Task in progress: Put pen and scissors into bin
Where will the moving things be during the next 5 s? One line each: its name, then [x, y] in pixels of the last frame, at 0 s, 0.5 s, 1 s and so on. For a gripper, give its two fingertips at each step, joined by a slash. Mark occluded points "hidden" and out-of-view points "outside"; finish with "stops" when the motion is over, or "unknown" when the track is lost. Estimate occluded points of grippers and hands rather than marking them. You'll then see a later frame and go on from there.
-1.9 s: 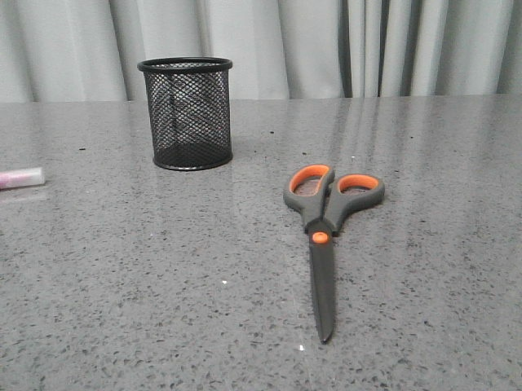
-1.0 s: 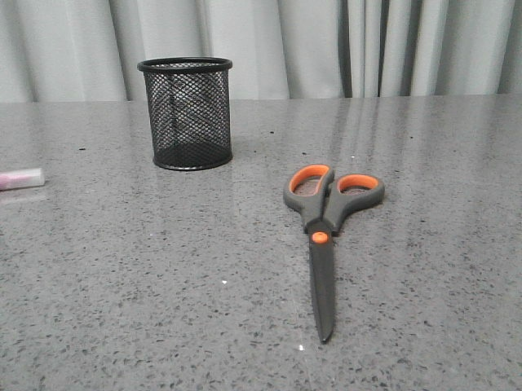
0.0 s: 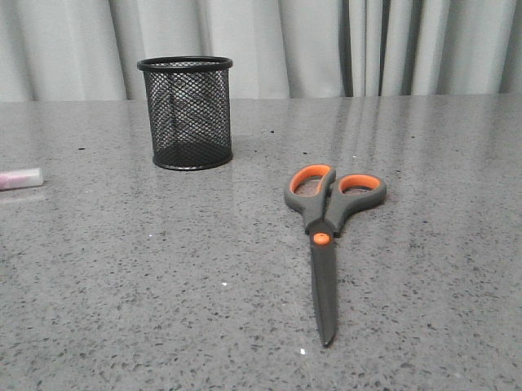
pink pen: [20, 178] [20, 178] [20, 178] [20, 178] [20, 178] [20, 178] [31, 113] hidden [190, 8] [204, 61] [194, 79]
robot's left gripper: outside outside outside outside [12, 177]/[4, 195] [21, 210]/[9, 227] [52, 193]/[51, 197] outside outside [234, 29]/[244, 23] outside

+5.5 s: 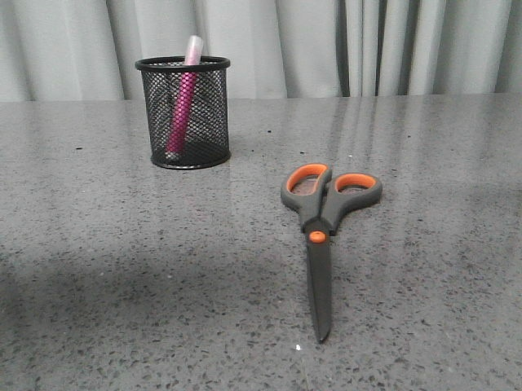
pink pen: [184, 98] [184, 98] [184, 98] [184, 98] [184, 98] [184, 98] [184, 98] [184, 98] [189, 99] [199, 100] [203, 99]
gray and orange scissors: [328, 226] [328, 226] [328, 226] [328, 226] [328, 226] [328, 226] hidden hidden [174, 25] [182, 49] [181, 58]
robot's right gripper: outside outside [295, 56]/[348, 52] [303, 170]/[369, 167] [275, 218]/[341, 219] [289, 234]/[346, 233] outside outside outside [174, 24]/[191, 27] [175, 40]/[192, 44]

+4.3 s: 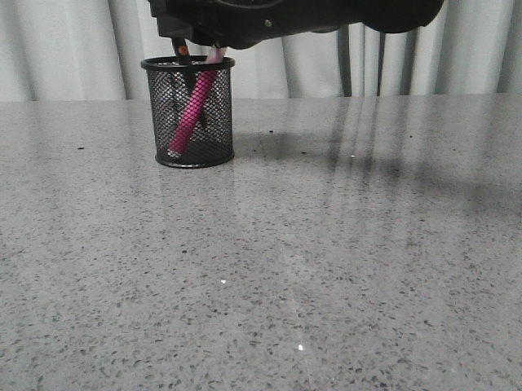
gray and orange scissors: [181, 45] [183, 55] [173, 63] [168, 65] stops
robot's right gripper: [172, 21]/[188, 22] [175, 40]/[192, 44] [154, 27]/[196, 38] outside outside stops

